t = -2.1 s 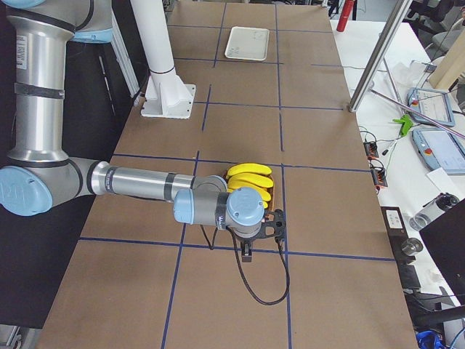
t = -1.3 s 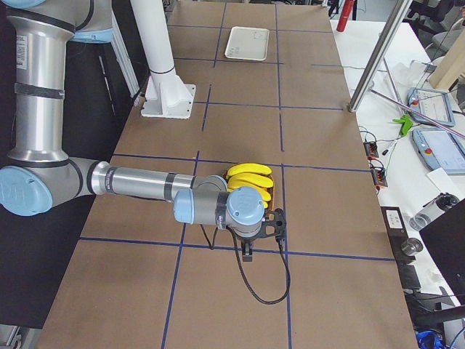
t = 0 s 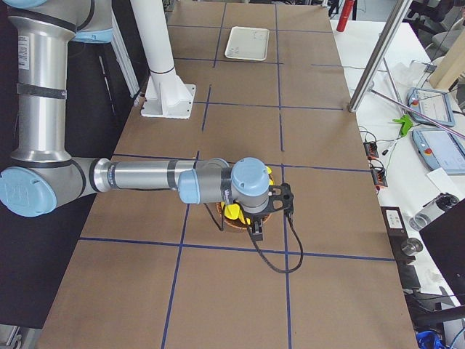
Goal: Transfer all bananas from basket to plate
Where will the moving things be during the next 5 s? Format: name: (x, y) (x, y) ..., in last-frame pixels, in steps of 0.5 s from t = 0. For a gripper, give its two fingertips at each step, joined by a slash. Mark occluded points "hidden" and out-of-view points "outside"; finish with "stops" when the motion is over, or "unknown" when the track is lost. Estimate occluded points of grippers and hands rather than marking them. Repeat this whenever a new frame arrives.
yellow banana: (249, 169) (249, 169) (249, 169) (249, 169) (249, 169) (249, 169) (249, 169) (250, 168) (251, 163) (255, 141) (254, 115)
robot's right gripper: (255, 207)/(258, 233) (267, 172)/(269, 197) (260, 147)/(262, 168) (250, 143)/(251, 161) (243, 151)/(244, 168) (241, 156)/(242, 171) (240, 160)/(241, 173) (240, 162)/(241, 173) (242, 161)/(243, 167) (247, 138)/(247, 144) (253, 96)/(253, 102)

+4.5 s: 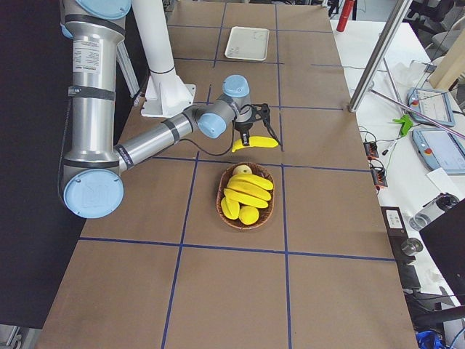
yellow banana: (255, 142) (254, 117) (252, 91) (251, 71) (251, 68) (250, 65) (249, 63) (250, 63) (250, 63) (249, 51) (247, 37)
robot's left gripper: outside outside (271, 1)/(273, 2) (273, 14)/(278, 12) (271, 40)/(278, 35) (260, 61)/(269, 55) (253, 70)/(261, 64) (254, 71)/(257, 69) (256, 70)/(259, 69) (265, 56)/(268, 56) (257, 38)/(258, 40)
robot's right gripper: (246, 140)/(247, 146) (253, 98)/(253, 105) (246, 74)/(245, 81) (238, 66)/(237, 73) (236, 62)/(235, 69) (236, 60)/(236, 67) (236, 60)/(236, 66) (236, 58)/(236, 65) (236, 54)/(235, 68) (242, 60)/(240, 78) (245, 83)/(245, 99)

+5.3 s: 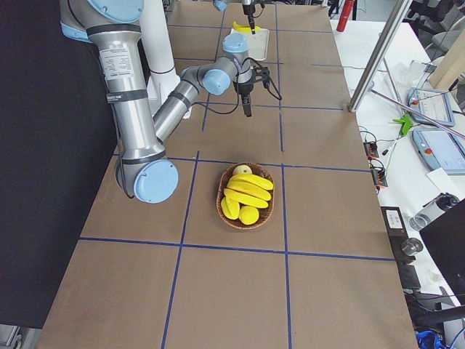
robot's right gripper: (247, 99)/(249, 114) (248, 116)/(250, 133) (241, 134)/(243, 151) (237, 161)/(240, 178) (238, 174)/(239, 185) (241, 177)/(242, 187) (241, 177)/(242, 187) (241, 180)/(242, 190) (241, 182)/(242, 192) (240, 184)/(242, 193) (243, 180)/(245, 188)

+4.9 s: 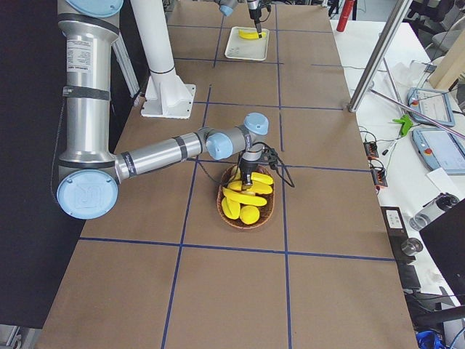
yellow banana: (251, 187) (258, 172) (265, 145) (269, 103) (261, 88) (253, 74) (250, 69) (250, 69) (250, 69) (253, 62) (257, 51)
robot's left gripper: (259, 33)/(260, 38) (259, 33)/(261, 39) (261, 34)/(262, 39) (268, 38)/(272, 41) (273, 48)/(280, 46) (261, 63)/(269, 59) (255, 68)/(263, 64) (250, 73)/(258, 68) (252, 74)/(255, 72) (255, 71)/(258, 70) (260, 55)/(262, 55)
robot's right gripper: (242, 182)/(243, 190) (249, 172)/(250, 180) (258, 144)/(259, 153) (262, 93)/(262, 101) (246, 71)/(246, 79) (240, 66)/(240, 73) (238, 66)/(239, 73) (238, 66)/(239, 73) (238, 66)/(239, 73) (239, 58)/(239, 75) (245, 59)/(245, 77)

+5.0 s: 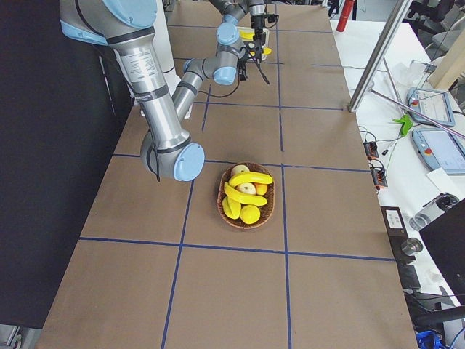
yellow banana: (257, 50) (254, 45) (251, 40) stops
robot's left gripper: (260, 55)/(262, 54) (252, 38)/(253, 39) (251, 35)/(251, 36) stops
robot's right gripper: (246, 59)/(246, 77) (256, 74)/(255, 92) (258, 92)/(257, 111) (252, 131)/(253, 150) (248, 167)/(250, 186) (245, 174)/(242, 194) (242, 180)/(235, 200) (241, 183)/(233, 203) (238, 184)/(231, 202) (237, 189)/(234, 197) (238, 188)/(236, 196)

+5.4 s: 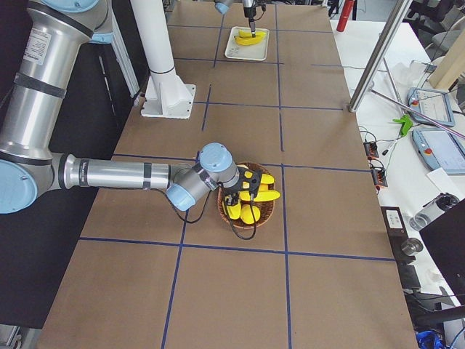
yellow banana: (256, 195) (267, 163) (272, 133) (266, 108) (261, 82) (257, 69) (255, 68) (254, 67) (255, 66) (256, 63) (258, 59)
robot's left gripper: (253, 33)/(254, 38) (254, 34)/(255, 39) (259, 37)/(262, 40) (265, 42)/(272, 41) (267, 50)/(277, 46) (266, 59)/(277, 54) (259, 63)/(270, 59) (252, 72)/(263, 68) (254, 74)/(260, 72) (257, 72)/(261, 71) (263, 66)/(267, 65)
robot's right gripper: (242, 190)/(239, 199) (246, 168)/(245, 177) (261, 124)/(261, 132) (259, 91)/(259, 98) (250, 76)/(250, 83) (242, 67)/(242, 73) (241, 66)/(241, 73) (240, 67)/(240, 73) (240, 66)/(240, 72) (240, 60)/(240, 74) (239, 54)/(239, 72)

